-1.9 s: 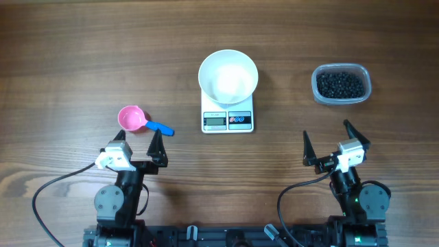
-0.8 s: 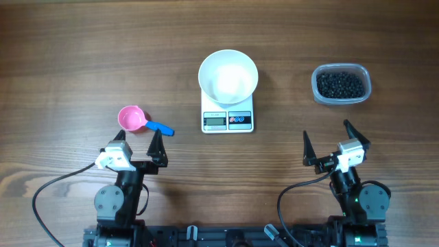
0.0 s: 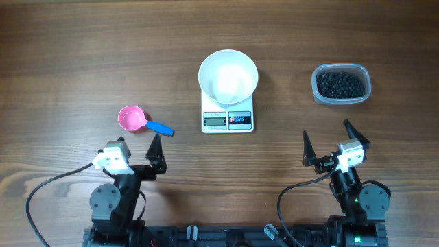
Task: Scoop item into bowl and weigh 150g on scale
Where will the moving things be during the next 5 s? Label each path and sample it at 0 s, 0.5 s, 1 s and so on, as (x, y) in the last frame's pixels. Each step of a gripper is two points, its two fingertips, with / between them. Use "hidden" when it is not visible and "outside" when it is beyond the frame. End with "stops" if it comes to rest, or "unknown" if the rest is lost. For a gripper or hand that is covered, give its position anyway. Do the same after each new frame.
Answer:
robot's left gripper: (124, 138)/(157, 136) (122, 138)/(156, 136) (122, 138)/(156, 136) (123, 136)/(156, 133) (124, 136)/(157, 133) (111, 127)/(143, 114) (124, 116)/(155, 98) (90, 143)/(113, 112) (96, 148)/(113, 118) (120, 142)/(126, 126) (127, 131)/(127, 131)

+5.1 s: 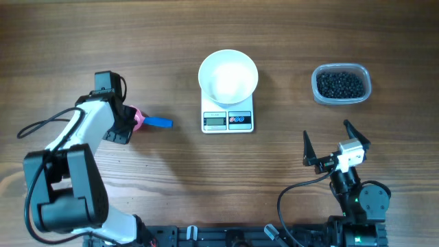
pink scoop with blue handle: (142, 119) (139, 121) (136, 113) (155, 116) (152, 122) (155, 128) (153, 123) (152, 118) (153, 113) (158, 110) (179, 117)
robot's left gripper: (127, 132)/(127, 132) (123, 133)/(124, 133) (116, 124)/(116, 124) (133, 119)/(133, 119) (134, 127)/(134, 126) (137, 134)/(137, 134) (138, 134)/(138, 134) (138, 133)/(138, 133) (138, 126)/(138, 125) (141, 123)/(141, 123) (157, 127)/(157, 127)
robot's right gripper: (305, 132)/(344, 121) (305, 131)/(344, 121) (305, 131)/(344, 121) (305, 131)/(344, 121) (305, 131)/(344, 121) (305, 132)/(344, 121) (305, 132)/(344, 121) (305, 132)/(344, 121) (297, 137)/(298, 139) (270, 116)/(278, 128) (209, 127)/(222, 125)

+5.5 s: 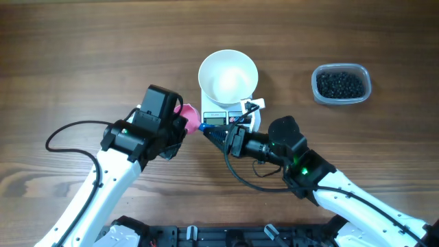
pink scoop with blue handle: (200, 124) (200, 126) (200, 128) (208, 131) (244, 132) (283, 123) (293, 116) (299, 113) stops
robot's left gripper: (182, 132)/(182, 132) (183, 133)/(183, 133) (183, 137)/(183, 137) (176, 142)/(185, 124) (141, 137)/(158, 107) (218, 123)/(218, 123) (229, 116)/(229, 116) (232, 120)/(232, 120) (231, 120)/(231, 120) (232, 121)/(232, 120) (235, 95)/(235, 95)
robot's right gripper: (205, 132)/(212, 132) (208, 132)/(211, 133) (208, 133)/(211, 133) (211, 135)/(211, 135) (253, 145)/(253, 145) (299, 132)/(300, 132) (306, 127)/(307, 127) stops

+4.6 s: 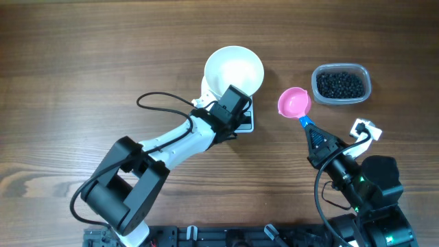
pink scoop with blue handle: (299, 112) (299, 112) (299, 112) (298, 113) (298, 114) (298, 116) (298, 119) stops
white bowl: (234, 73) (234, 73) (234, 73) (233, 75) (231, 79) (230, 80) (230, 80) (230, 80) (229, 79) (227, 78) (225, 77)
robot's left gripper: (233, 121)/(233, 121) (232, 89)/(232, 89) (216, 84)/(216, 84) (214, 88)/(214, 88) (207, 87)/(207, 87) (206, 76)/(206, 76) (212, 63)/(212, 63) (216, 71)/(216, 71) (207, 71)/(207, 71) (201, 67)/(201, 67) (215, 59)/(215, 59)

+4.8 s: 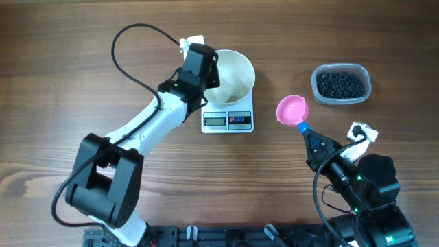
pink scoop with blue handle: (298, 119) (297, 126) (294, 127) (295, 125) (302, 115) (304, 114) (306, 115) (306, 115) (306, 115) (303, 113) (297, 111)
robot's left gripper: (207, 67)/(207, 67) (178, 94)/(178, 94) (161, 121)/(161, 121) (211, 138)/(211, 138) (231, 126)/(231, 126) (228, 118)/(228, 118) (231, 121)/(231, 121) (231, 120)/(231, 120) (228, 113)/(228, 113) (68, 88)/(88, 66) (122, 87)/(155, 94)
robot's right gripper: (306, 131)/(307, 132) (305, 136)/(305, 136) (302, 138)/(302, 138) (302, 138)/(303, 138) (311, 127)/(311, 127) (313, 126)/(313, 126) (313, 127)/(313, 128) (313, 127)/(313, 128) (312, 128)/(313, 128) (307, 128)/(307, 129) (302, 118)/(303, 118)

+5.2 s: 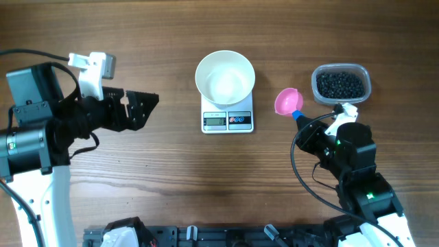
pink scoop with blue handle: (294, 110) (293, 109) (297, 106) (316, 94) (336, 81) hidden hidden hidden (339, 88) stops
robot's left gripper: (125, 92)/(157, 98) (153, 107)/(178, 139) (151, 111)/(171, 143) stops
robot's right gripper: (299, 118)/(300, 119) (300, 118)/(300, 118) (300, 118)/(301, 118) (303, 118)/(304, 118) (334, 102)/(335, 102) (351, 78)/(352, 78) (350, 84)/(351, 83) (345, 86)/(345, 86) (338, 93)/(339, 93) (337, 93)/(337, 93) (349, 96)/(350, 96)

